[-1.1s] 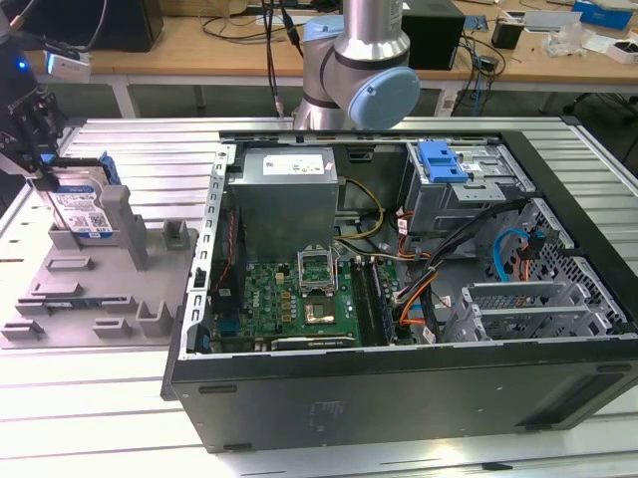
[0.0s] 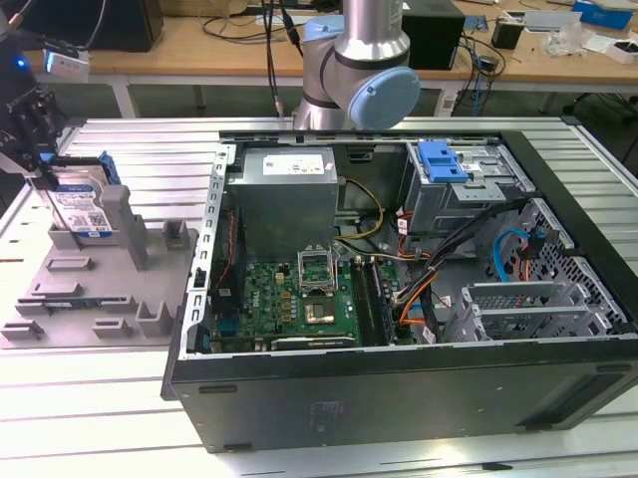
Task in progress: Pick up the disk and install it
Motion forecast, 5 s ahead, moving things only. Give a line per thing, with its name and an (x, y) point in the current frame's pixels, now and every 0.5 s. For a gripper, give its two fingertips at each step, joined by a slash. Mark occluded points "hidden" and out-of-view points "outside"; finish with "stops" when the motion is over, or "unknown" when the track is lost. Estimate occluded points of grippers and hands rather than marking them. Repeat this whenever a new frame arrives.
hard disk in blue caddy: (85, 203) (81, 195) (76, 187) (72, 180) (67, 171) (60, 156) (50, 137) (36, 105) (26, 80) (18, 60) (15, 54)
gripper: (62, 181)/(54, 194) (60, 176)/(52, 188) (56, 169)/(48, 181) (51, 159)/(42, 171) (46, 150)/(37, 162) (38, 135)/(29, 147) (29, 119)/(19, 131) (11, 85)/outside outside outside outside

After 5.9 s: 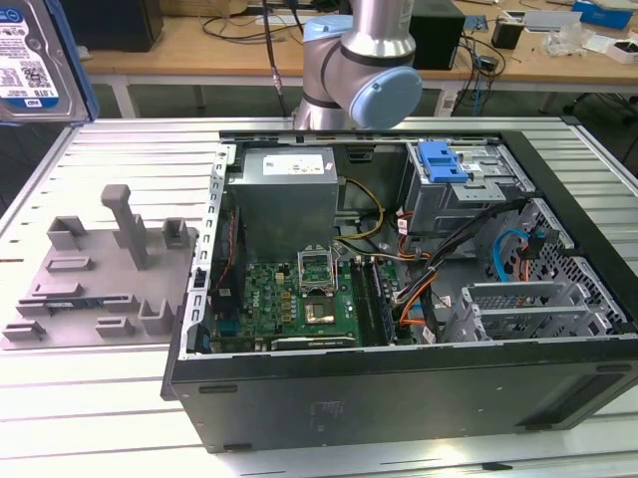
hard disk in blue caddy: (19, 54) (26, 56) (34, 59) (43, 62) (58, 68) (72, 74) (87, 80) (102, 87) (128, 96) (155, 106) (181, 116)
gripper: outside outside outside (3, 23)/outside (12, 27)/outside (27, 34)/(14, 46) (43, 40)/(30, 52) (65, 47)/(54, 60) (85, 54)/(74, 67) (118, 65)/(108, 80) (145, 75)/(137, 90)

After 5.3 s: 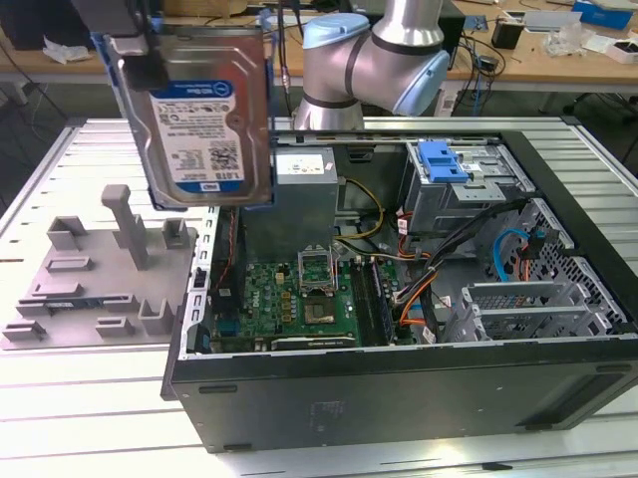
hard disk in blue caddy: (197, 122) (235, 129) (273, 136) (311, 144) (349, 151) (386, 156) (401, 158) (401, 158) (407, 161) (414, 164) (420, 167)
gripper: (164, 81)/(157, 97) (191, 89)/(186, 106) (234, 97)/(232, 115) (270, 103)/(271, 122) (304, 108)/(307, 128) (360, 117)/(367, 137) (365, 117)/(372, 138) (365, 117)/(372, 138) (365, 117)/(372, 138) (373, 118)/(381, 139) (381, 121)/(389, 143)

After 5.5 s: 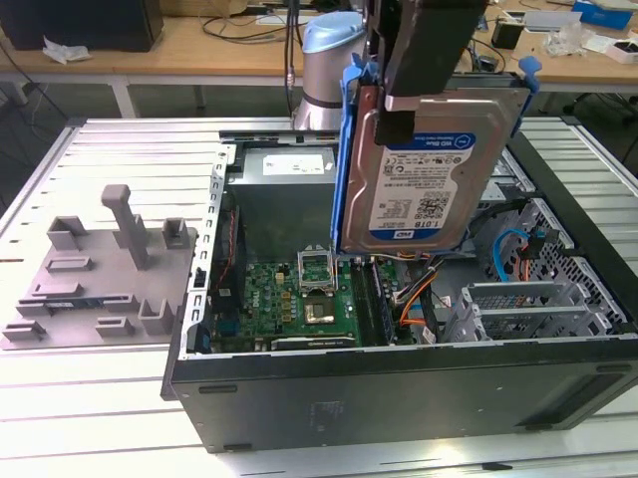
hard disk in blue caddy: (427, 169) (442, 172) (457, 175) (473, 177) (488, 179) (507, 180) (524, 182) (549, 184) (566, 186) (582, 189) (599, 192)
gripper: (385, 125)/(393, 149) (400, 129)/(408, 152) (416, 131)/(425, 155) (432, 133)/(442, 157) (447, 135)/(458, 159) (468, 137)/(481, 161) (492, 138)/(506, 163) (513, 140)/(528, 164) (531, 142)/(547, 166) (551, 143)/(568, 168) (572, 147)/(590, 171)

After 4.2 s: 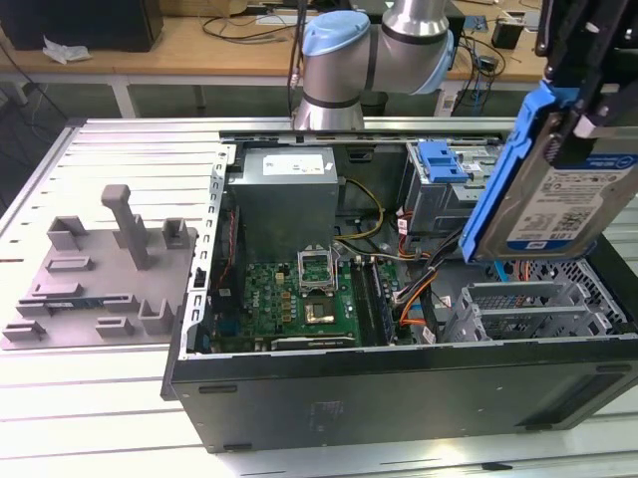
hard disk in blue caddy: (572, 187) (589, 190) (599, 194) (599, 197) (598, 199) stops
gripper: (539, 142)/(555, 167) (559, 144)/(577, 168) (575, 151)/(593, 175) (574, 155)/(591, 179) (573, 156)/(590, 181) (574, 160)/(591, 185) (572, 161)/(590, 186) (572, 161)/(589, 185) stops

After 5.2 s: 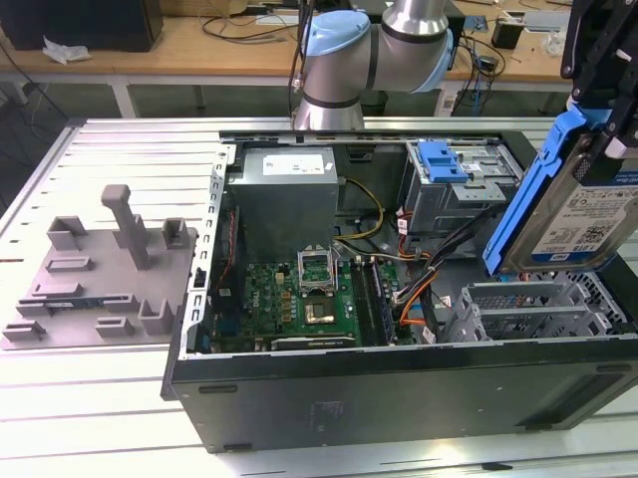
hard disk in blue caddy: (594, 201) (593, 203) (591, 206) (590, 208) (587, 211) (585, 213) (584, 216) (583, 218) (582, 221) (580, 225) (580, 227)
gripper: (567, 159)/(586, 183) (566, 161)/(585, 185) (565, 164)/(583, 188) (563, 167)/(581, 191) (560, 170)/(577, 194) (558, 173)/(575, 197) (556, 176)/(573, 200) (555, 179)/(572, 203) (555, 181)/(571, 206) (553, 185)/(570, 210) (553, 188)/(569, 212)

